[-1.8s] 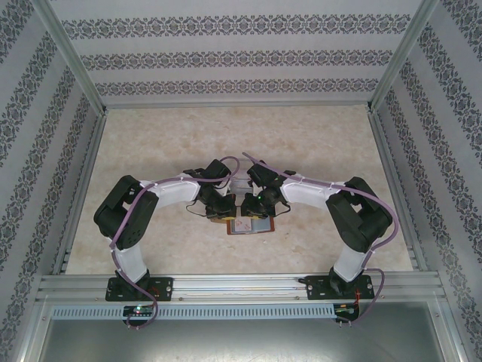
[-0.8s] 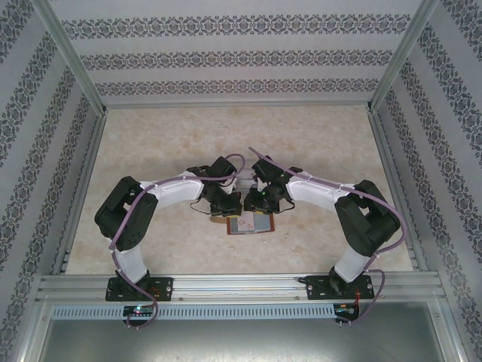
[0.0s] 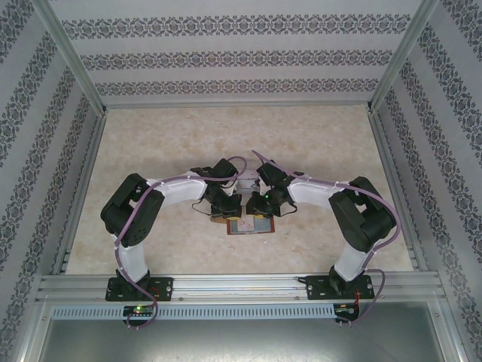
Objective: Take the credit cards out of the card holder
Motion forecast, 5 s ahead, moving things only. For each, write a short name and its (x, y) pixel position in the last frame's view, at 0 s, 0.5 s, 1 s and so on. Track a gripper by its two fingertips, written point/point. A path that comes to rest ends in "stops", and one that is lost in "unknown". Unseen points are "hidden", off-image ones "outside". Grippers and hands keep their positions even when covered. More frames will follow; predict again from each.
pale pink patterned card: (246, 219) (245, 219) (248, 218) (253, 218) (257, 217) (257, 217) (256, 216) (256, 219) (259, 213) (259, 205) (254, 192)
robot's left gripper: (239, 218)/(239, 218) (239, 218)/(239, 218) (239, 218)/(239, 218) (239, 219)/(239, 219) (239, 219)/(239, 219) (239, 219)/(239, 219) (239, 219)/(239, 219) (239, 219)/(239, 219) (238, 218)/(238, 218) (234, 214)/(234, 214) (221, 215)/(221, 215)
robot's right gripper: (248, 214)/(254, 216) (250, 215)/(252, 216) (251, 214)/(252, 214) (261, 213)/(261, 213) (263, 212)/(264, 212) (262, 210)/(262, 211) (256, 212)/(259, 213) (256, 215)/(258, 215) (259, 214)/(260, 214) (260, 200)/(260, 200) (254, 191)/(254, 191)

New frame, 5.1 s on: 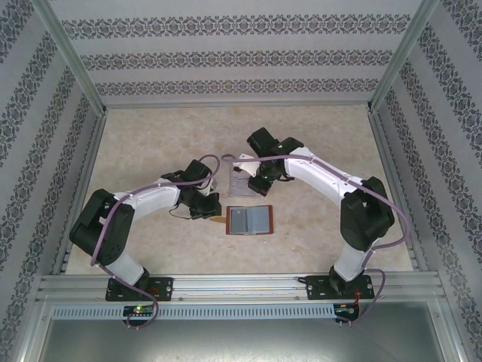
pale pink patterned card: (254, 189) (250, 182) (247, 174) stops
robot's right gripper: (254, 187)/(254, 187) (252, 176)/(252, 176) (248, 171)/(248, 171) (247, 174)/(247, 174) (248, 176)/(248, 173) (249, 169)/(250, 166) (248, 167)/(251, 164) (242, 189)/(245, 189) (235, 207)/(238, 207) (232, 211)/(236, 212) (231, 214)/(236, 215)

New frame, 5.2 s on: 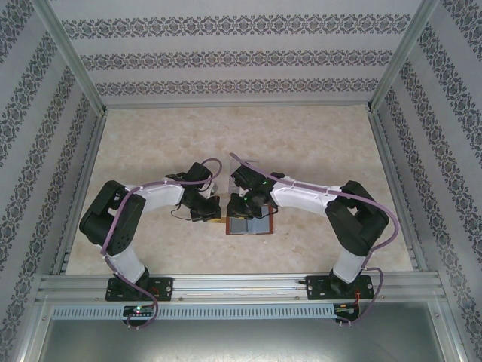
robot's right gripper: (230, 216)/(235, 217) (230, 217)/(236, 218) (231, 219)/(237, 220) (233, 222)/(239, 223) (235, 222)/(244, 223) (242, 222)/(254, 222) (250, 221)/(263, 221) (252, 221)/(265, 220) (257, 223)/(269, 222) (258, 226)/(272, 224) (259, 222)/(274, 221)

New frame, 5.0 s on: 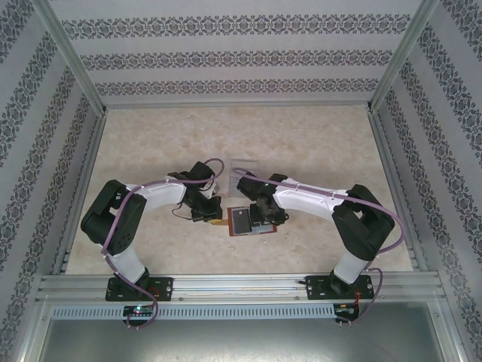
robot's left gripper: (220, 220)/(221, 220) (228, 217)/(228, 217) (235, 221)/(235, 221) (234, 222)/(234, 222) (233, 222)/(233, 222) (232, 222)/(232, 222) (234, 219)/(234, 219) (238, 223)/(238, 223) stops
robot's right gripper: (259, 222)/(274, 221) (258, 215)/(272, 215) (247, 214)/(256, 216) (242, 217)/(249, 218) (243, 218)/(250, 219) (246, 219)/(253, 220) (247, 218)/(254, 219) (249, 218)/(256, 219) (249, 219)/(256, 220) (248, 217)/(253, 218) (249, 217)/(251, 217)

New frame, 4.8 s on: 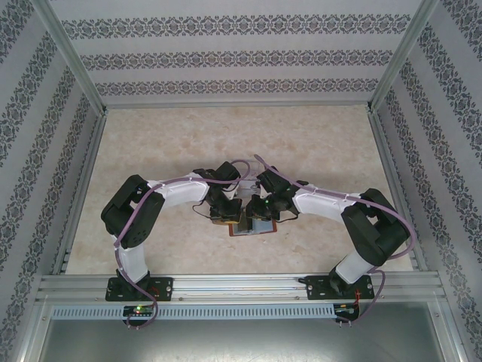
black credit card: (245, 219) (245, 219) (253, 221) (259, 221) (258, 220) (256, 219) (255, 219) (255, 218) (258, 210) (258, 201) (255, 194)
robot's left gripper: (237, 222)/(237, 222) (237, 222)/(237, 222) (237, 222)/(237, 222) (237, 222)/(237, 222) (237, 222)/(237, 222) (236, 222)/(236, 222) (237, 222)/(237, 222) (235, 221)/(235, 221) (234, 213)/(235, 213) (220, 214)/(222, 214) (217, 216)/(217, 216)
robot's right gripper: (248, 215)/(252, 216) (250, 217)/(251, 217) (257, 216)/(257, 216) (265, 217)/(265, 216) (259, 214)/(260, 214) (254, 213)/(257, 213) (255, 216)/(258, 216) (257, 215)/(257, 215) (259, 205)/(259, 205) (264, 201)/(265, 201) (259, 192)/(259, 192)

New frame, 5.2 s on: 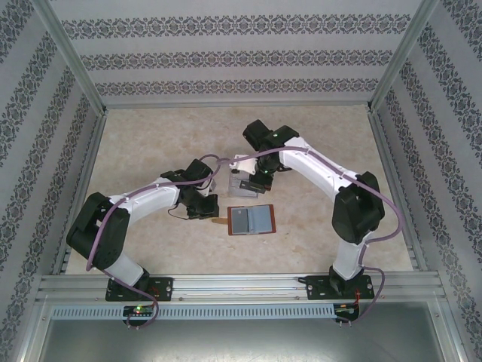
black credit card: (252, 187) (247, 167) (242, 161) (246, 167) stops
robot's right gripper: (256, 185)/(256, 185) (250, 164)/(250, 164) (246, 158)/(246, 158) (249, 166)/(249, 166) (251, 163)/(251, 161) (250, 158)/(251, 154) (250, 157)/(251, 153) (248, 160)/(249, 157) (245, 171)/(247, 170) (245, 191)/(246, 191) (240, 205)/(241, 205)

